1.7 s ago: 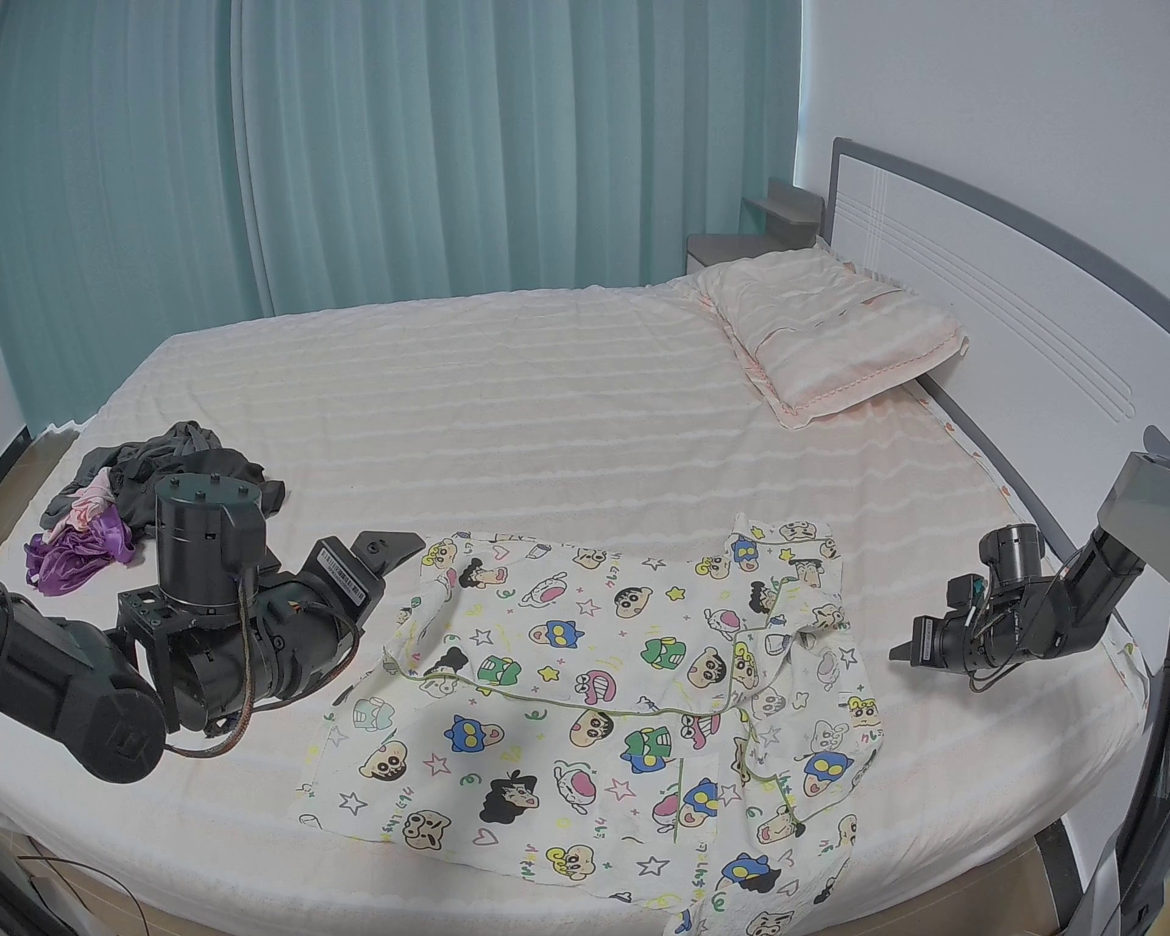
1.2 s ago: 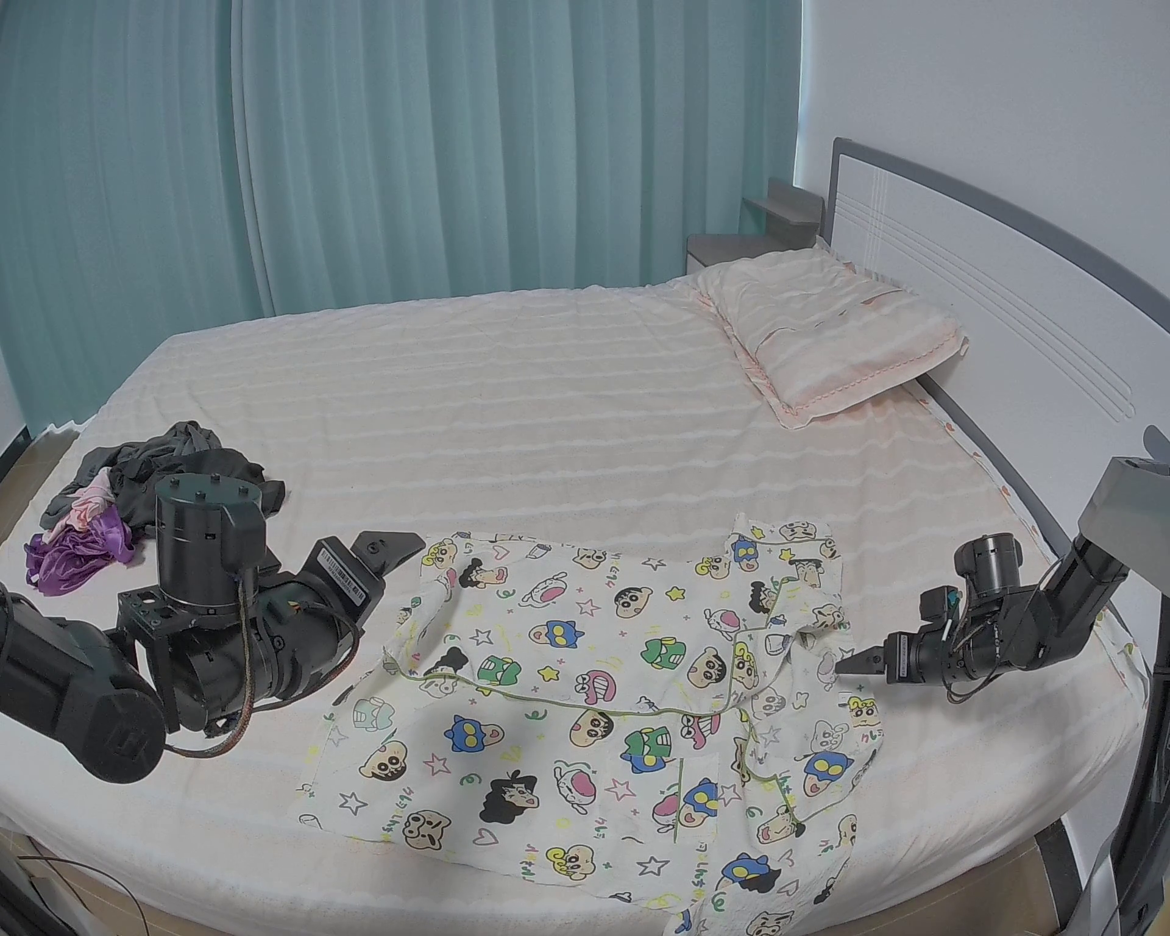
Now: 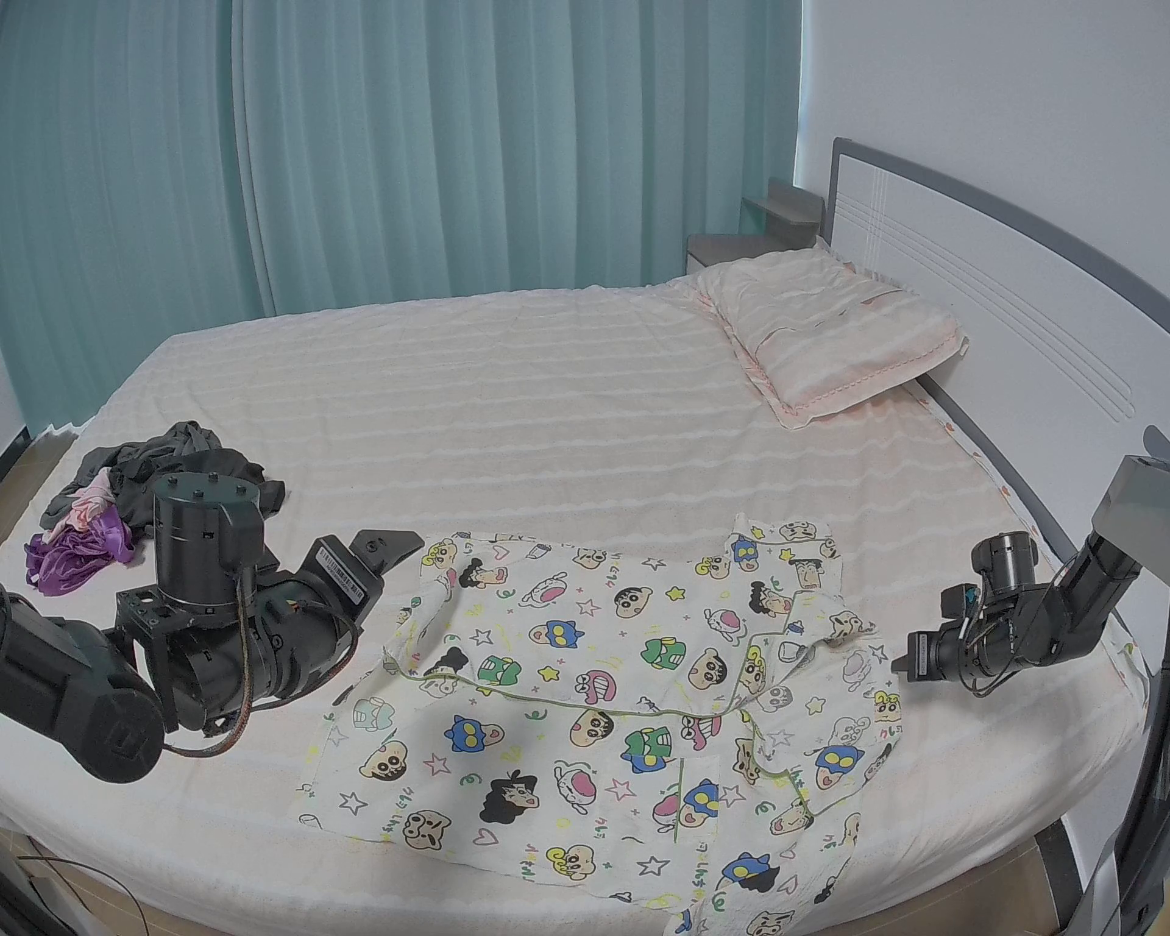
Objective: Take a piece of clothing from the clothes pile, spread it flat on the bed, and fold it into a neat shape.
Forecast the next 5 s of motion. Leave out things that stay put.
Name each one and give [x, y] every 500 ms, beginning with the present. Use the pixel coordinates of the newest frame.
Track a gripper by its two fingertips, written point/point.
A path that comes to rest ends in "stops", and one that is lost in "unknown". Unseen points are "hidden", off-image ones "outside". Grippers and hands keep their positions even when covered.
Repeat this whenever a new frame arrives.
cartoon-print pajama shirt: [620, 709] [620, 709] [620, 709] [620, 709] [629, 708] [633, 699] [636, 688] [639, 677] [660, 673] [685, 671] [706, 669]
robot's left gripper: [358, 627]/[416, 546] [359, 627]/[416, 546] [359, 628]/[417, 546] [359, 628]/[417, 546] [359, 627]/[417, 546] [363, 633]/[422, 553] [377, 652]/[439, 574] [399, 700]/[468, 632] [407, 712]/[475, 644] [392, 723]/[465, 667] [398, 735]/[486, 721]
robot's right gripper: [895, 665]/[898, 665] [911, 665]/[914, 665] [851, 679]/[906, 678] [863, 688]/[867, 687] [909, 675]/[911, 675] [927, 664]/[930, 664] [902, 661]/[955, 671] [865, 673]/[920, 697] [851, 702]/[908, 722] [848, 710]/[906, 728] [848, 713]/[906, 725]

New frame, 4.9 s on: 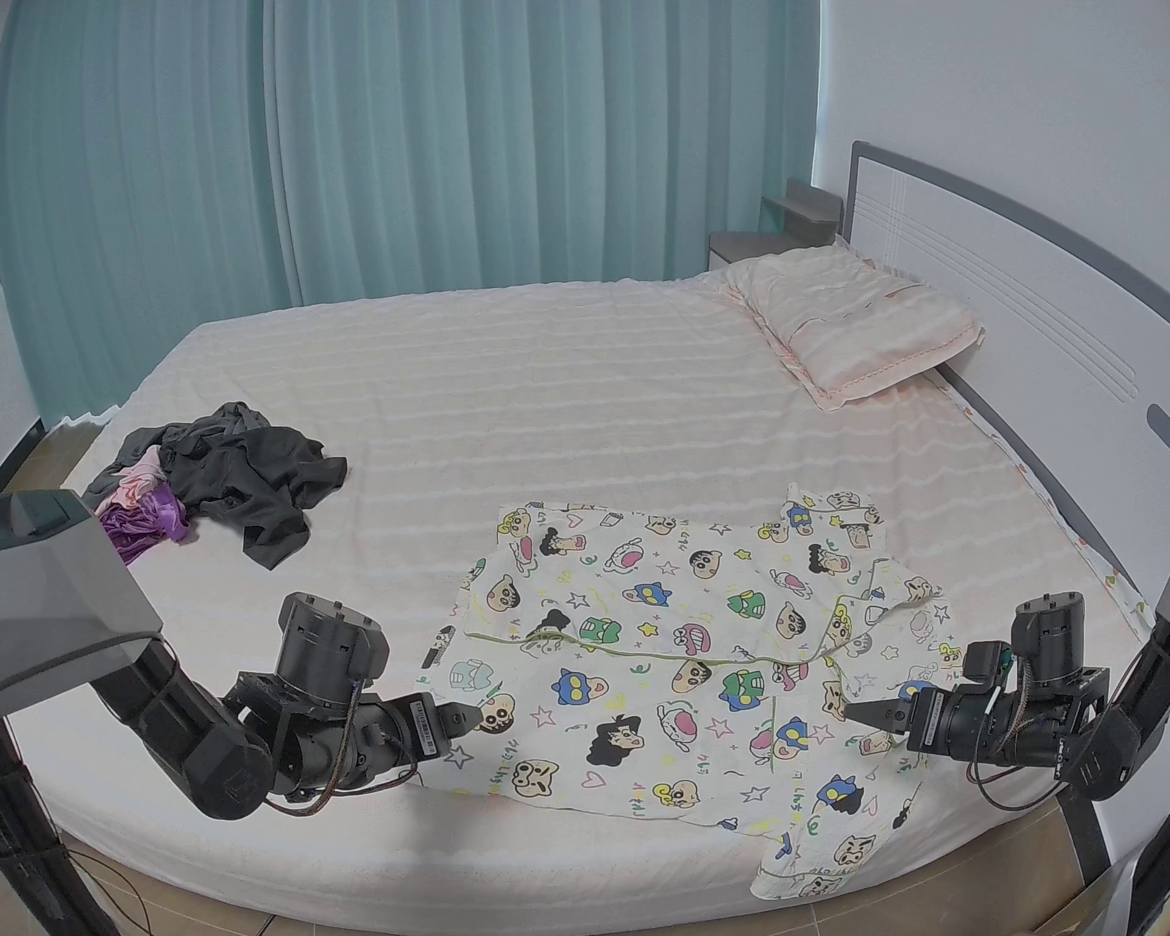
robot's left gripper: [389, 737]/[476, 718] [429, 697]/[510, 686] [479, 716]/[550, 687] [518, 746]/[593, 724] [527, 785]/[609, 771] [528, 797]/[613, 780] [516, 801]/[603, 786] [517, 776]/[607, 756] [496, 722]/[584, 692] [456, 700]/[530, 663] [448, 721]/[521, 687]

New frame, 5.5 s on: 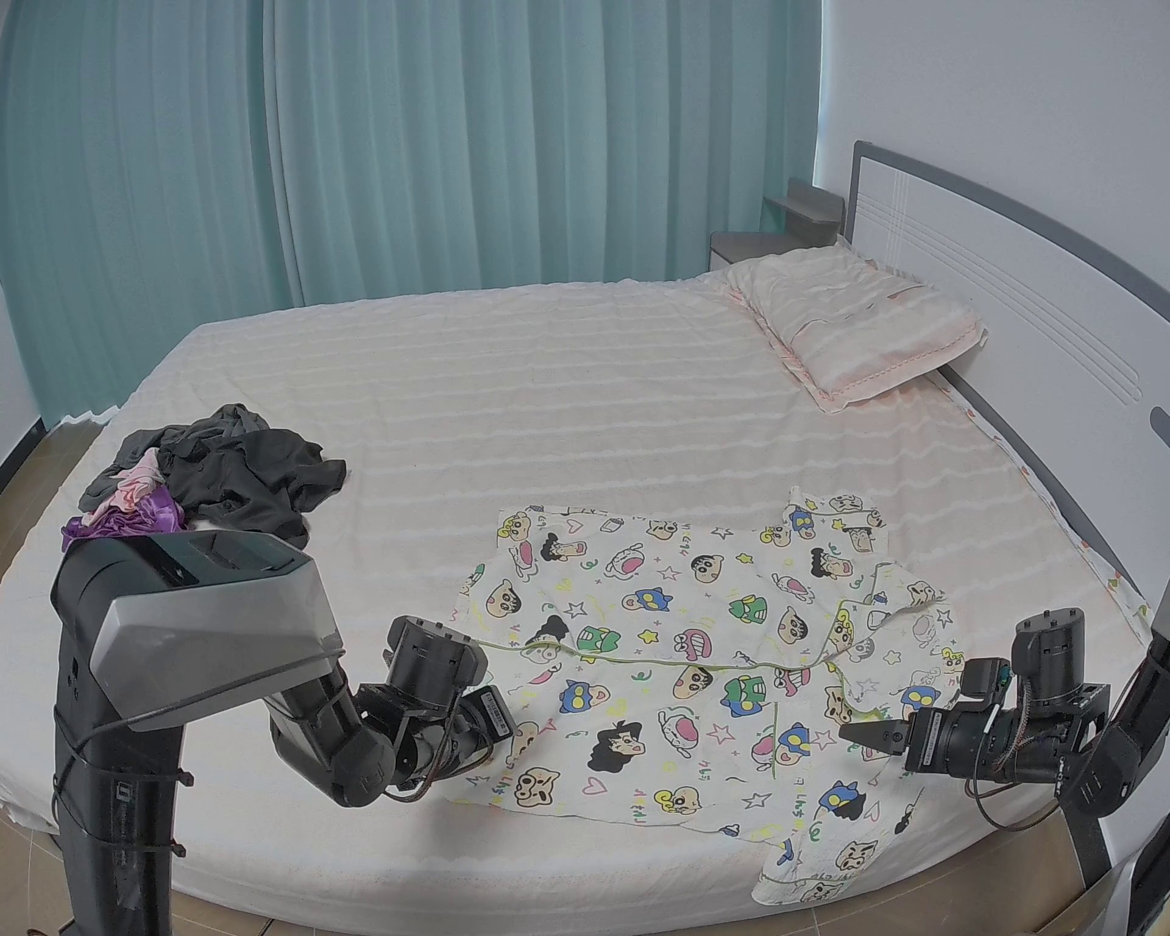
robot's left gripper: [484, 721]/[490, 718] [470, 673]/[473, 671] [466, 629]/[470, 628] [458, 598]/[464, 596] [424, 621]/[499, 602] [420, 646]/[485, 611] [458, 642]/[463, 639] [450, 600]/[453, 598] [402, 616]/[469, 587] [394, 678]/[461, 655] [412, 690]/[479, 693]

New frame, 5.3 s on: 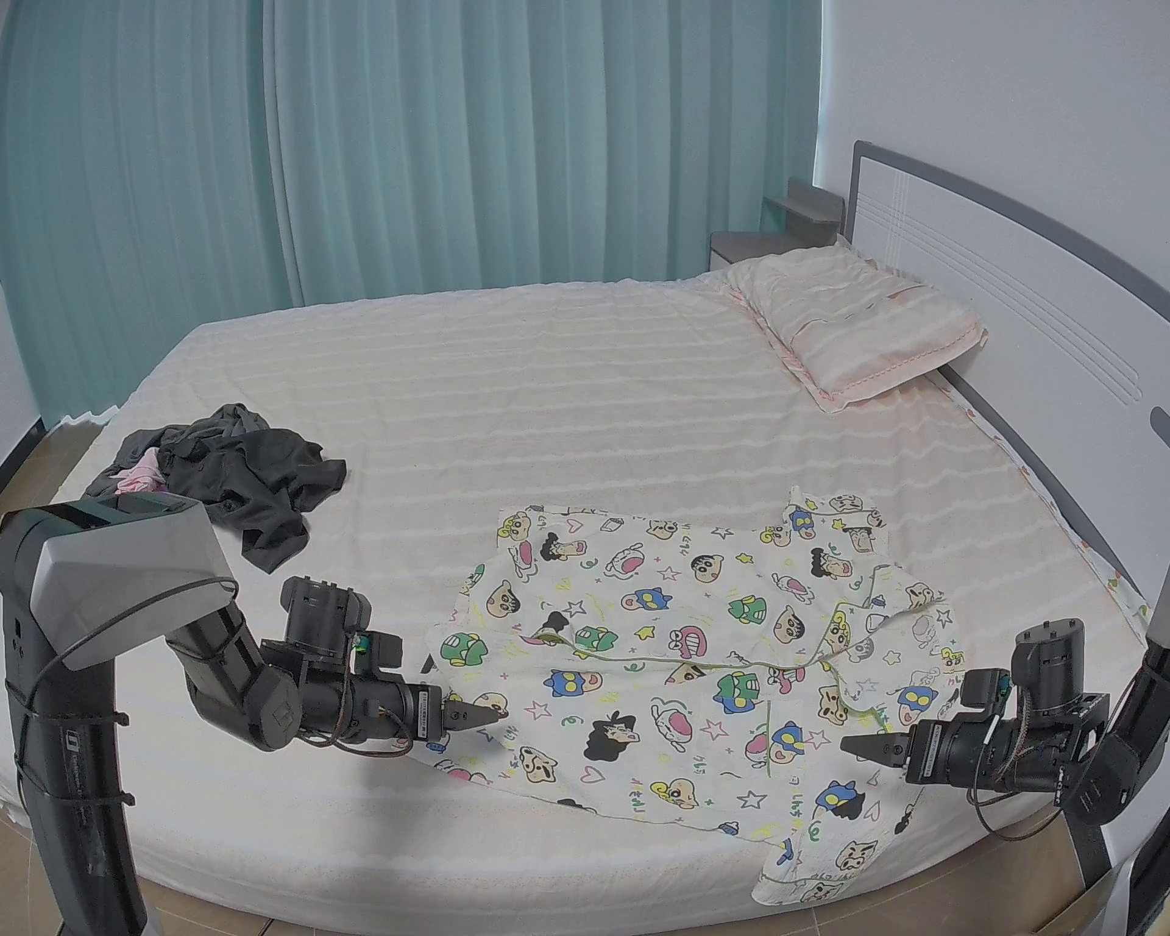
cartoon-print pajama shirt: [700, 671] [700, 671] [700, 671] [699, 672] [693, 677] [691, 680] [691, 680] [691, 680] [691, 680] [707, 675] [724, 665]
robot's left gripper: [425, 710]/[492, 716] [422, 719]/[489, 724] [427, 724]/[481, 729] [421, 753]/[425, 753] [402, 788]/[405, 789] [366, 794]/[430, 809] [363, 802]/[432, 807] [363, 775]/[427, 756] [369, 778]/[432, 760] [370, 786]/[433, 770] [379, 796]/[444, 781]
robot's right gripper: [845, 742]/[904, 747] [845, 742]/[904, 747] [845, 742]/[904, 747] [846, 739]/[905, 745] [850, 738]/[909, 745] [867, 756]/[927, 755] [922, 663]/[974, 679] [925, 608]/[975, 631] [901, 632]/[944, 645] [945, 605]/[948, 606] [954, 565]/[956, 566]

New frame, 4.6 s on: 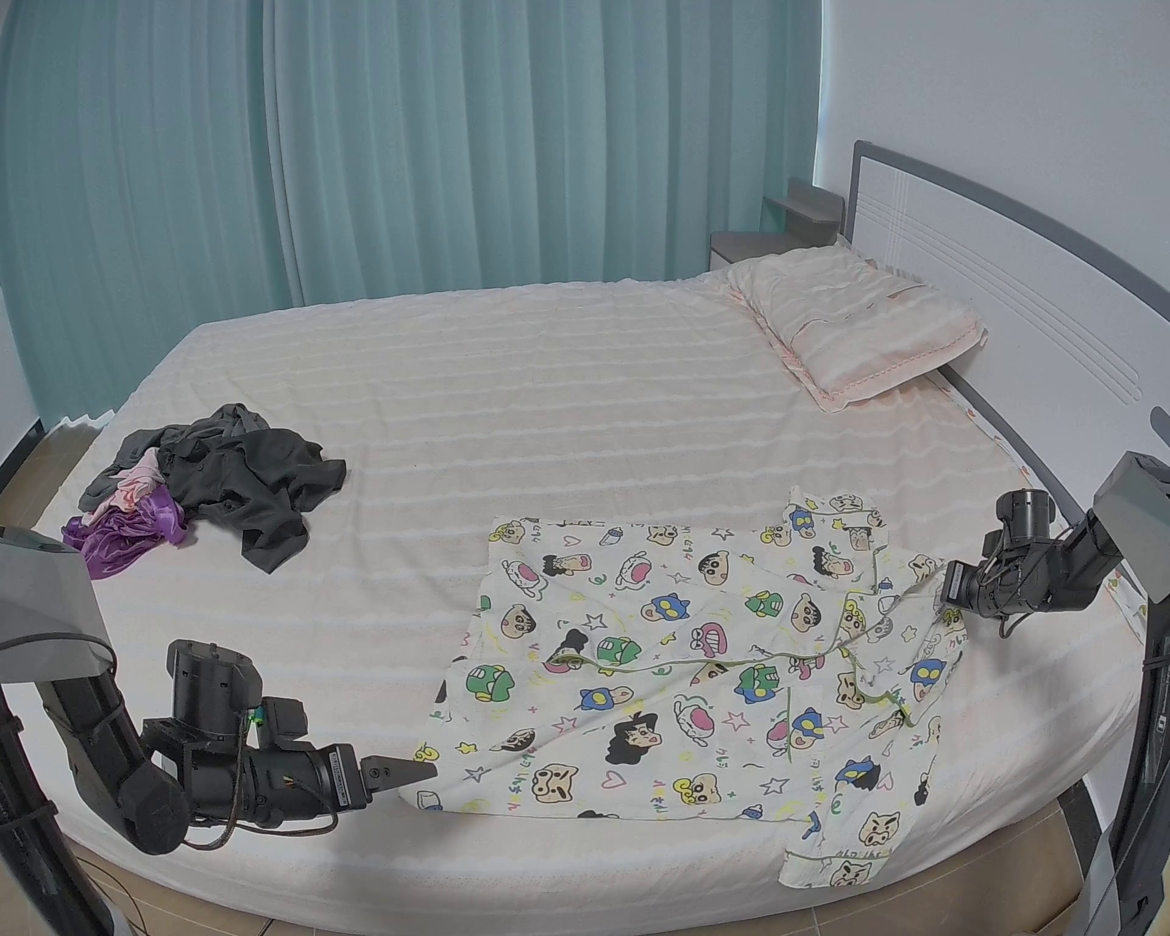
cartoon-print pajama shirt: [713, 673] [728, 662] [729, 662] [724, 647] [721, 636] [723, 631] [725, 626] stops
robot's left gripper: [370, 788]/[433, 772] [381, 799]/[446, 786] [388, 806]/[454, 793] [394, 814]/[462, 801] [420, 781]/[497, 749] [445, 771]/[517, 737] [456, 721]/[459, 718] [442, 695]/[445, 692] [439, 695]/[442, 693] stops
robot's right gripper: [950, 594]/[952, 595] [954, 555]/[957, 556] [939, 558]/[988, 574] [959, 593]/[1010, 613] [946, 622]/[995, 654] [930, 650]/[978, 683] [917, 698]/[974, 711] [898, 675]/[957, 682] [876, 704]/[933, 706] [914, 657]/[917, 658] [900, 626]/[939, 633]

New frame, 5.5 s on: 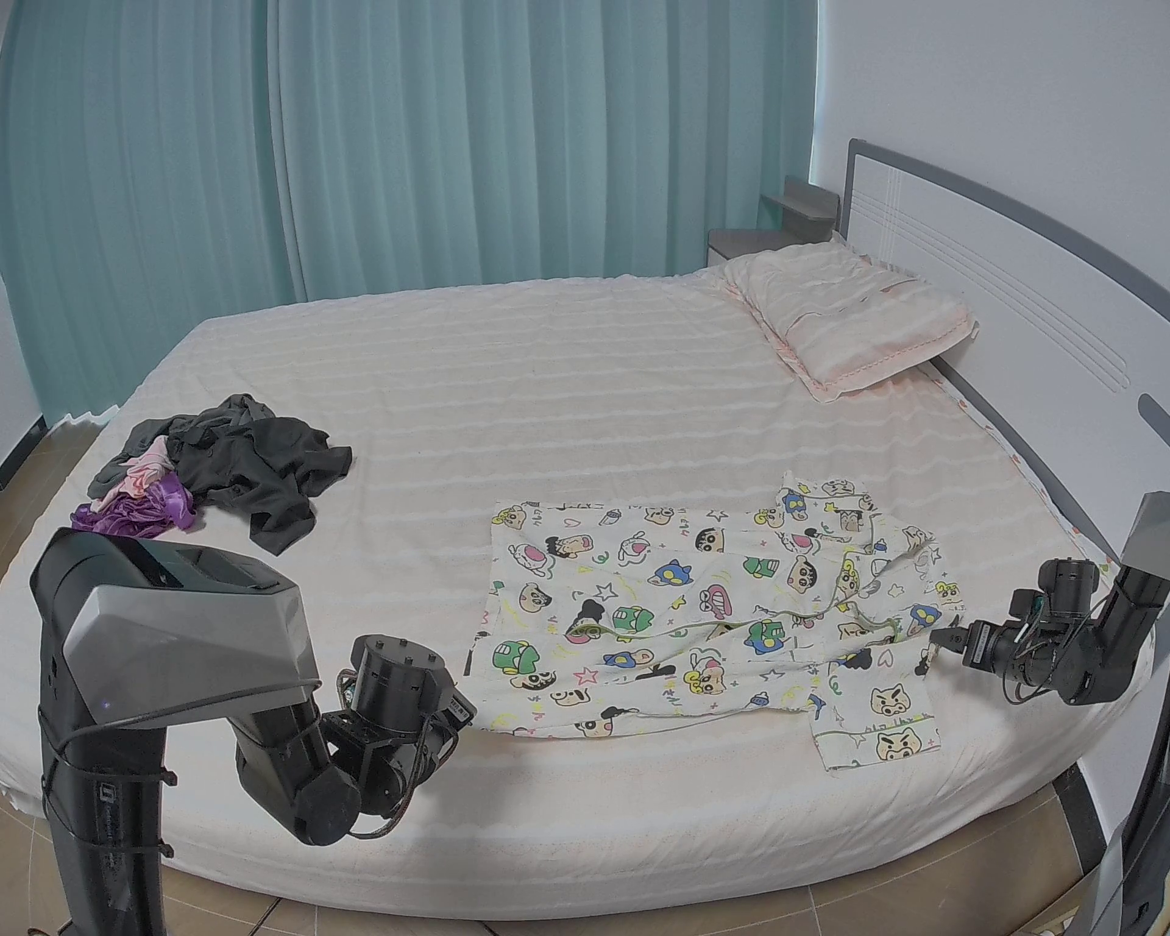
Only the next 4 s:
cartoon-print pajama shirt: [726, 616] [726, 616] [726, 616] [726, 619] [726, 625] [726, 631] [728, 638] [731, 645] [728, 654]
robot's left gripper: [439, 704]/[442, 701] [439, 704]/[441, 702] [439, 705]/[441, 702] [438, 706]/[441, 703] [444, 716]/[447, 714] [441, 743]/[445, 742] [453, 759]/[456, 758] [473, 784]/[477, 783] [495, 837]/[499, 837]
robot's right gripper: [934, 635]/[984, 651] [915, 682]/[964, 686] [888, 733]/[939, 724] [882, 736]/[923, 727] [930, 734]/[933, 734] [949, 741]/[952, 741] [965, 762]/[968, 761] [990, 773]/[992, 772] [996, 775]/[999, 774]

